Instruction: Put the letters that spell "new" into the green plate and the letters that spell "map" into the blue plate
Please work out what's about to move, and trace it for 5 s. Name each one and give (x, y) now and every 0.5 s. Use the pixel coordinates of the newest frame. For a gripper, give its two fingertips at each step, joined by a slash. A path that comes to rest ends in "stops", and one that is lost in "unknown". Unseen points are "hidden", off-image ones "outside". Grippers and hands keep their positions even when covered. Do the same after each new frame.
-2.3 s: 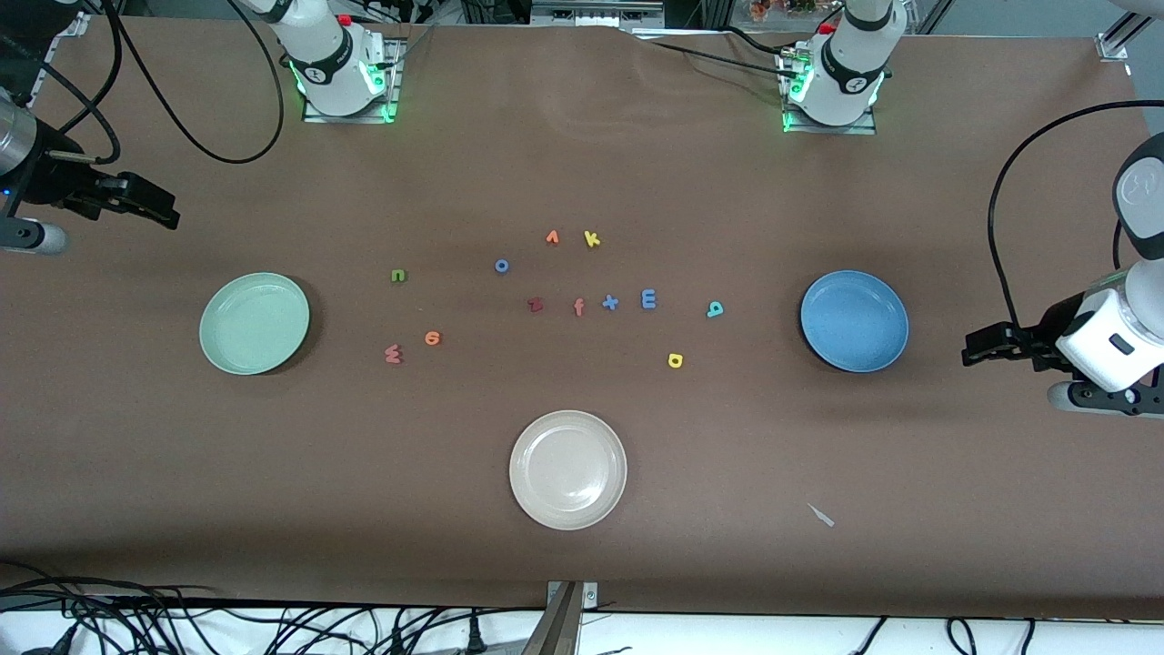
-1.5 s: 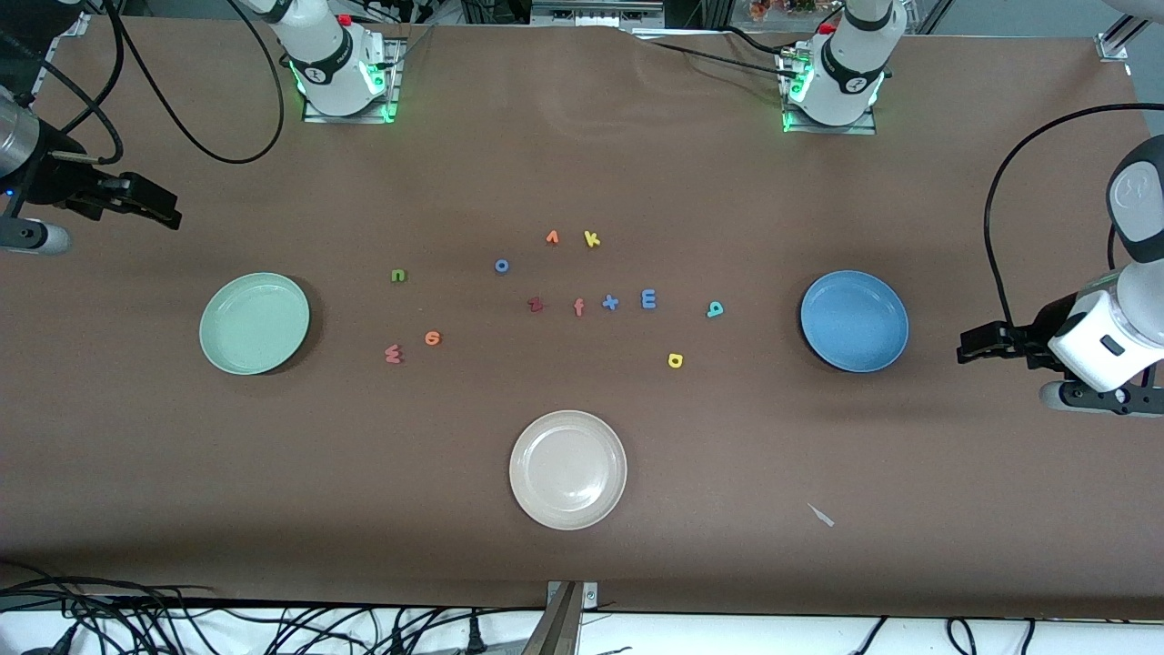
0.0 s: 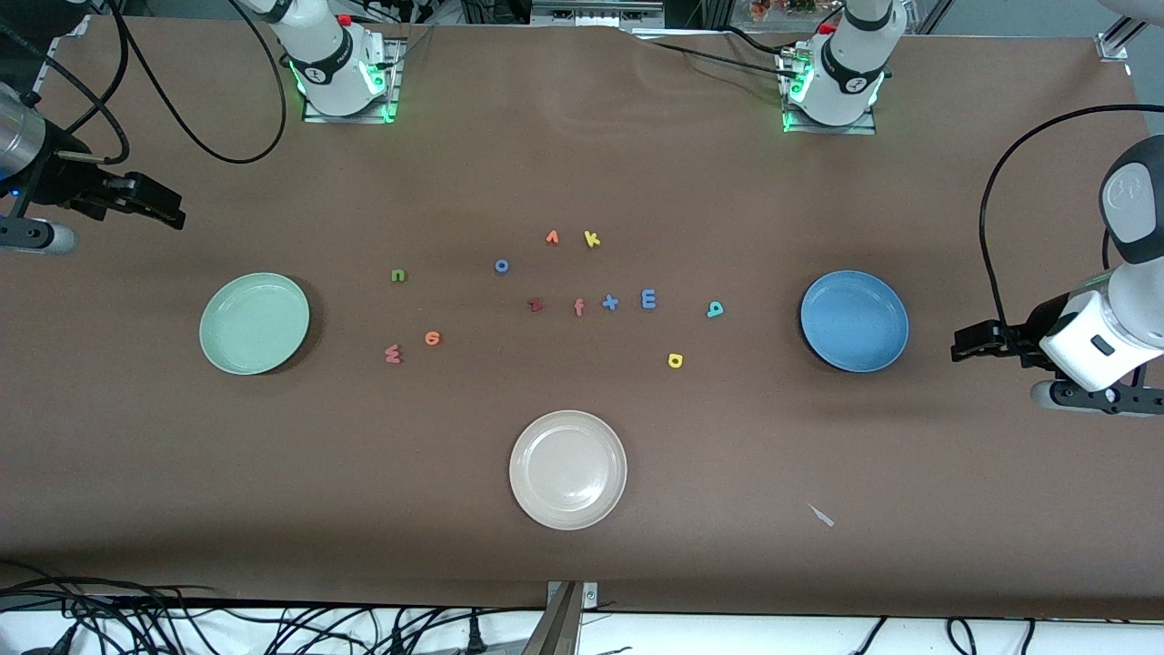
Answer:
robot's right gripper: (107, 214)/(178, 222) (107, 214)/(178, 222) (107, 214)/(178, 222) (107, 214)/(178, 223) (107, 214)/(178, 223) (107, 214)/(178, 223) (107, 214)/(178, 223) (113, 218)/(183, 227) (138, 243)/(205, 251) (202, 290)/(262, 296) (276, 332)/(331, 333)

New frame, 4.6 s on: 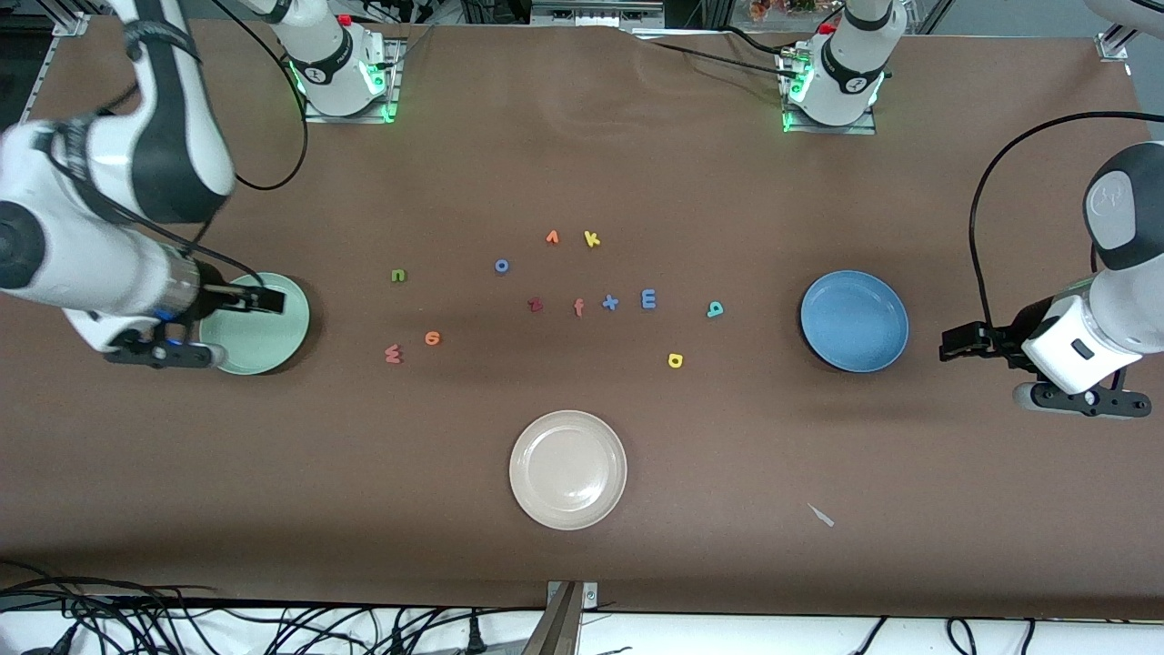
pink letter w: (393, 353) (393, 353) (393, 353) (393, 353) (393, 353) (393, 353) (383, 352) hidden hidden hidden (262, 317)
robot's left gripper: (943, 354)/(1006, 361) (941, 354)/(1004, 361) (917, 346)/(979, 354) (859, 333)/(918, 338) (780, 317)/(835, 317) (719, 314)/(766, 309) (703, 302)/(743, 300) (700, 307)/(736, 304) (698, 304)/(729, 301) stops
robot's right gripper: (218, 302)/(278, 307) (284, 336)/(338, 336) (327, 347)/(376, 345) (349, 361)/(397, 359) (367, 358)/(409, 356) (378, 358)/(405, 357) (381, 358)/(395, 357) (277, 352)/(291, 351) (240, 325)/(254, 324) (235, 316)/(262, 314) (233, 308)/(282, 305)

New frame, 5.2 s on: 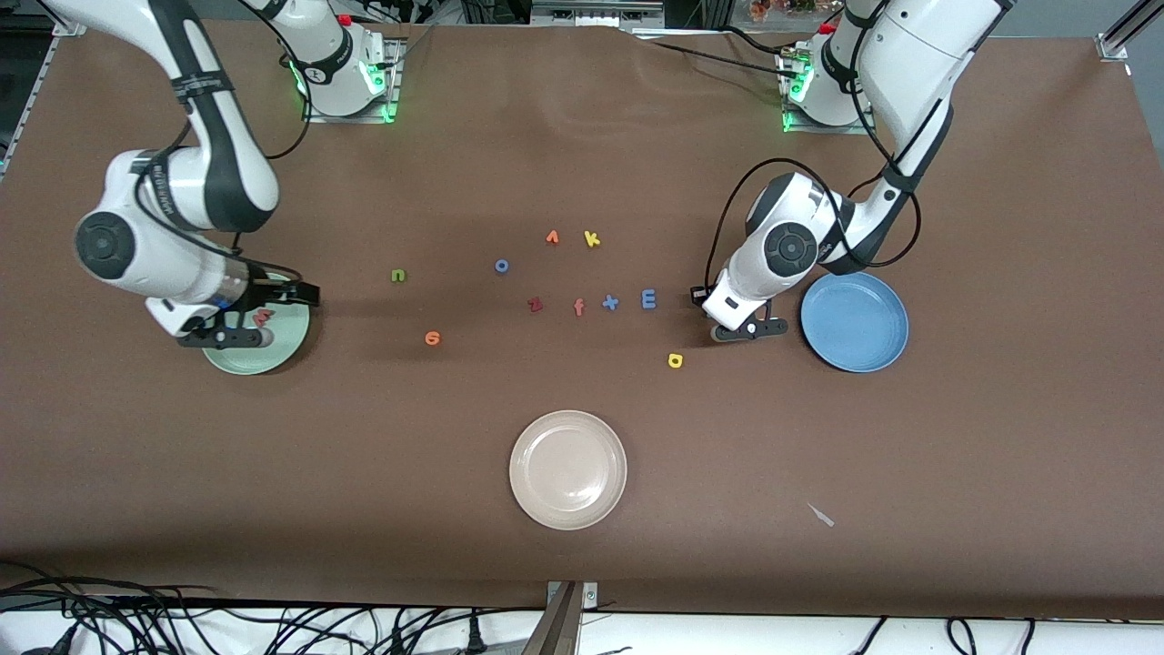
green letter n: (398, 275) (398, 275) (398, 275) (398, 275) (398, 275) (398, 275) (394, 277) (353, 283) (298, 291) (282, 304) hidden
robot's left gripper: (705, 304)/(720, 302) (704, 306)/(718, 305) (705, 308)/(717, 307) (706, 310)/(718, 309) (746, 297)/(759, 296) (835, 309)/(848, 309) (885, 317)/(897, 318) (871, 317)/(892, 319) (841, 325)/(889, 325) (777, 324)/(823, 312) (739, 344)/(781, 326)
robot's right gripper: (263, 302)/(312, 302) (321, 292)/(368, 294) (351, 278)/(395, 282) (376, 272)/(419, 277) (384, 272)/(420, 276) (392, 275)/(410, 277) (394, 276)/(406, 277) (350, 282)/(363, 283) (277, 290)/(291, 289) (257, 301)/(292, 299) (285, 310)/(334, 312)

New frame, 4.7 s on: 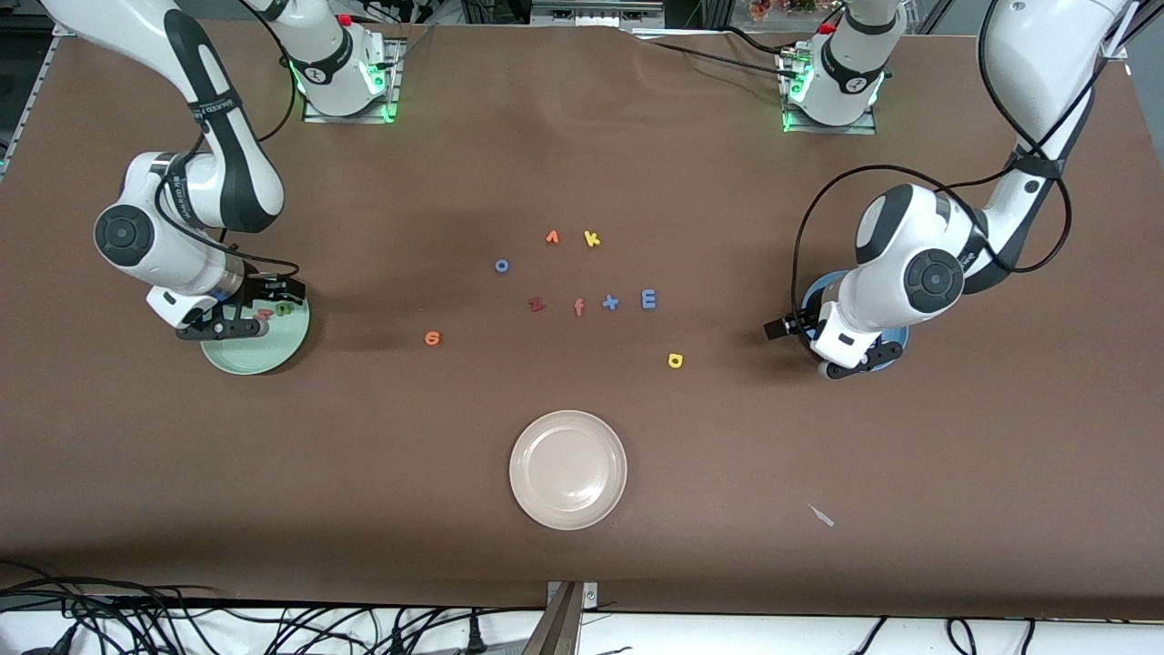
orange letter e: (433, 337) (433, 337) hidden hidden hidden hidden hidden hidden (276, 338) stops
robot's left gripper: (769, 332)/(814, 317) (722, 346)/(762, 326) (684, 354)/(722, 330) (662, 360)/(697, 335) (663, 369)/(691, 348) (663, 369)/(684, 353) (665, 366)/(677, 357) (688, 366)/(701, 357) (764, 352)/(779, 345) (836, 330)/(853, 328) (836, 315)/(864, 314)
robot's right gripper: (252, 304)/(298, 301) (309, 315)/(358, 320) (367, 331)/(411, 343) (404, 339)/(447, 353) (420, 340)/(448, 349) (428, 343)/(441, 347) (334, 331)/(349, 333) (260, 310)/(275, 312) (231, 312)/(278, 318) (214, 290)/(270, 296) (226, 284)/(286, 286)

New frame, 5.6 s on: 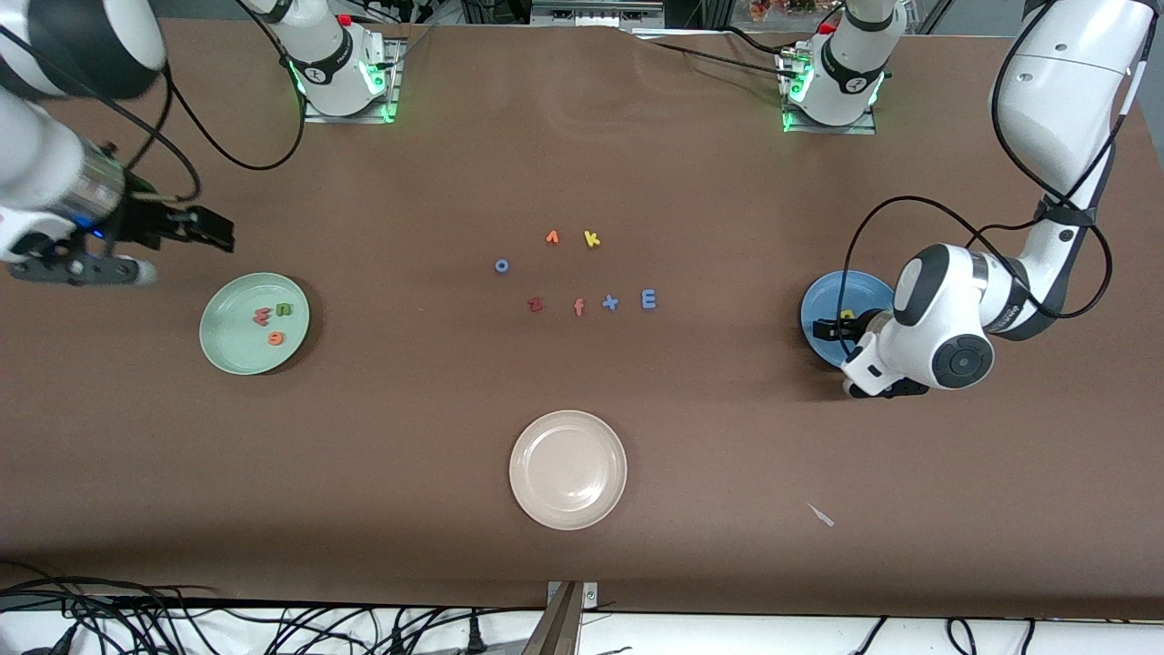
robot's left gripper: (821, 324)/(870, 321) (735, 316)/(783, 303) (647, 300)/(687, 282) (638, 312)/(673, 293) (635, 310)/(665, 295) (639, 306)/(658, 296) (640, 305)/(655, 298) (646, 309)/(658, 303) (737, 313)/(751, 308) (829, 325)/(843, 322) (833, 318)/(847, 316)
robot's right gripper: (162, 243)/(228, 246) (107, 204)/(179, 209) (112, 209)/(182, 215) (115, 210)/(185, 215) (109, 215)/(180, 221) (98, 224)/(170, 230) stops

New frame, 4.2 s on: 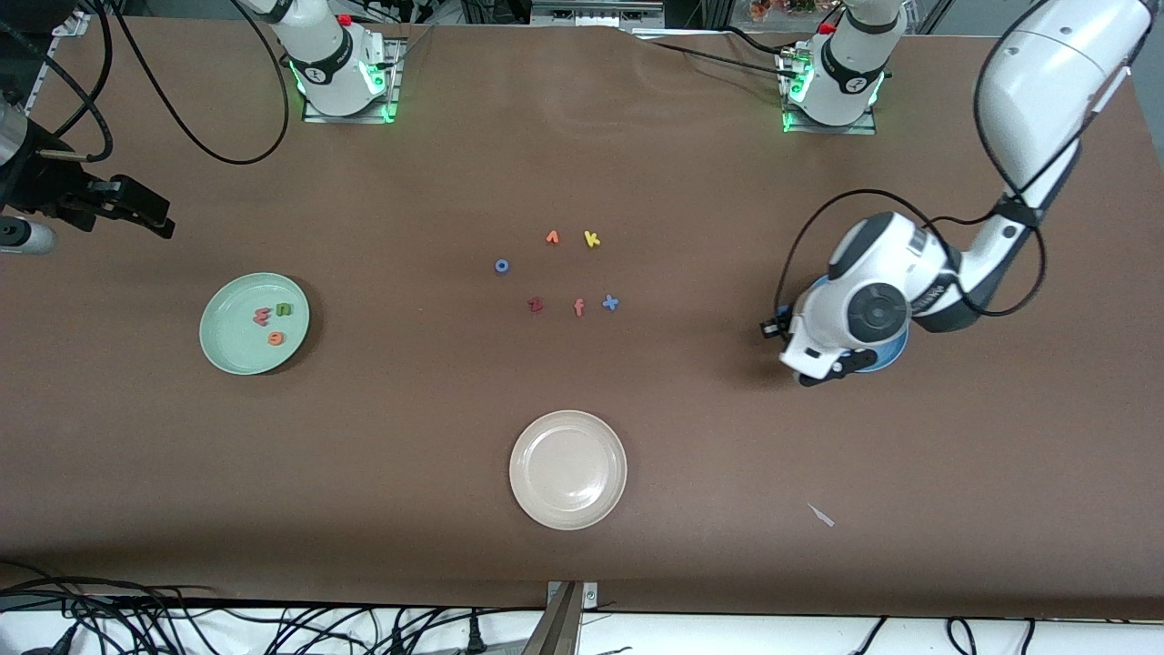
robot's left gripper: (779, 322)/(793, 317) (842, 321)/(856, 318) (827, 319)/(849, 315) (828, 337)/(876, 327) (839, 353)/(887, 341) (886, 357)/(940, 350) (942, 318)/(1006, 315) (967, 297)/(1033, 300) stops

